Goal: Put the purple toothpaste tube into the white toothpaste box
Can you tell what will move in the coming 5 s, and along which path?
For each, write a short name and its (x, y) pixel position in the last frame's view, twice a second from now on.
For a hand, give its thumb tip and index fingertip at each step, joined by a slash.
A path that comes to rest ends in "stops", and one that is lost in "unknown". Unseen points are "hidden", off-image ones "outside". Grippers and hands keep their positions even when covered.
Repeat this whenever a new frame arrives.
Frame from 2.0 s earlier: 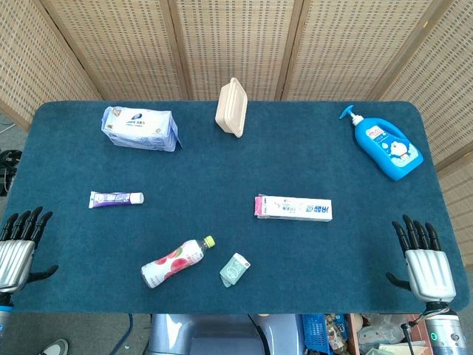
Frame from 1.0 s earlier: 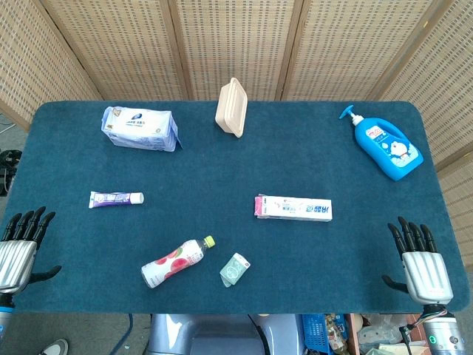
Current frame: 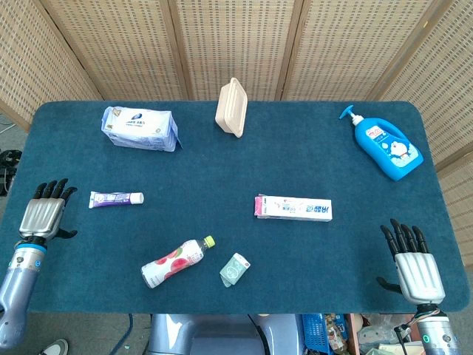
purple toothpaste tube: (116, 199) (116, 199) (116, 199) (116, 199) (116, 199) (119, 199) (121, 196) (122, 191) stops
left robot hand: (77, 232)/(76, 189) (95, 221)/(95, 183) (109, 218)/(109, 184) (114, 214)/(115, 184) (115, 212)/(115, 186) (116, 209)/(117, 189) (118, 204)/(119, 187) (119, 197)/(120, 182) (119, 193)/(120, 178) stops
right robot hand: (377, 278)/(381, 226) (377, 278)/(381, 226) (375, 278)/(378, 227) (374, 278)/(378, 226) (373, 278)/(378, 226) (373, 278)/(378, 226) (371, 277)/(375, 226) (364, 275)/(367, 224) (338, 263)/(339, 212) (310, 251)/(308, 201) (296, 240)/(291, 193)

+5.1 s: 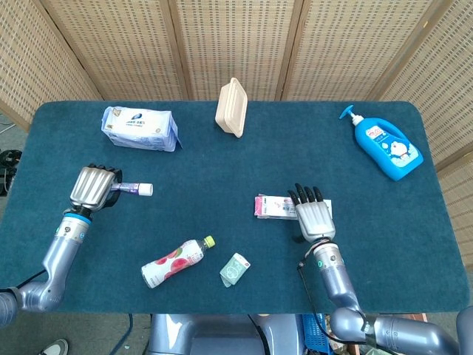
purple toothpaste tube: (123, 188) (124, 189) (126, 190) (125, 191) (130, 194) (142, 201) (157, 204) (171, 211) (179, 212) (186, 215) (200, 221)
white and pink toothpaste box: (293, 208) (293, 208) (293, 211) (291, 217) (286, 217) (274, 217) (262, 220) (256, 220) (247, 224) (243, 226) (239, 229)
left robot hand: (119, 192)/(120, 177) (120, 194)/(123, 179) (122, 195)/(124, 180) (122, 195)/(123, 180) (126, 198)/(128, 183) (138, 206)/(142, 191) (153, 209)/(157, 193) (166, 216)/(171, 199) (175, 216)/(180, 200) (182, 220)/(187, 203) (180, 221)/(188, 200)
right robot hand: (293, 238)/(289, 192) (296, 233)/(293, 191) (293, 231)/(292, 196) (287, 230)/(288, 199) (281, 229)/(283, 199) (269, 229)/(274, 200) (258, 233)/(262, 202) (251, 232)/(256, 201) (244, 237)/(247, 205) (242, 239)/(244, 206) (239, 243)/(240, 210)

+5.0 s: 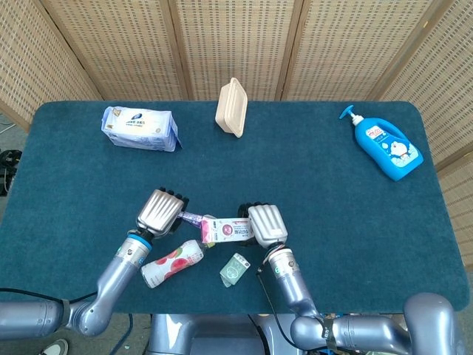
purple toothpaste tube: (200, 221) (214, 225) (225, 231) hidden hidden hidden hidden hidden hidden hidden hidden
white and pink toothpaste box: (239, 229) (236, 231) (235, 233) (234, 231) (231, 226) (230, 223) (236, 220) (261, 210) (283, 200) (312, 198) (338, 207)
left robot hand: (180, 221)/(188, 200) (188, 223)/(197, 201) (198, 226)/(209, 205) (202, 225)/(216, 202) (202, 225)/(215, 200) (202, 223)/(220, 195) (190, 215)/(206, 180) (167, 213)/(178, 176) (152, 216)/(159, 178) (148, 221)/(156, 184) (148, 228)/(157, 192)
right robot hand: (239, 243)/(240, 210) (235, 245)/(237, 212) (233, 247)/(234, 214) (230, 245)/(230, 213) (227, 240)/(225, 207) (223, 239)/(221, 203) (231, 233)/(231, 200) (251, 224)/(251, 190) (274, 213)/(272, 179) (301, 212)/(300, 177) (325, 220)/(325, 186)

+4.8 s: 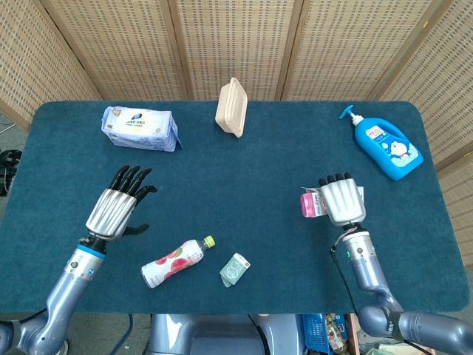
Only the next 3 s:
white and pink toothpaste box: (333, 201) (346, 215) (338, 222) stops
left robot hand: (148, 226)/(157, 190) (148, 231)/(157, 195) (147, 233)/(155, 197) (128, 253)/(136, 207) (104, 274)/(110, 223) (92, 273)/(93, 221) (93, 274)/(93, 222)
right robot hand: (322, 215)/(321, 180) (330, 227)/(331, 195) (319, 235)/(316, 202) (321, 248)/(316, 203) (343, 270)/(344, 220) (358, 275)/(362, 225) (358, 277)/(364, 226)

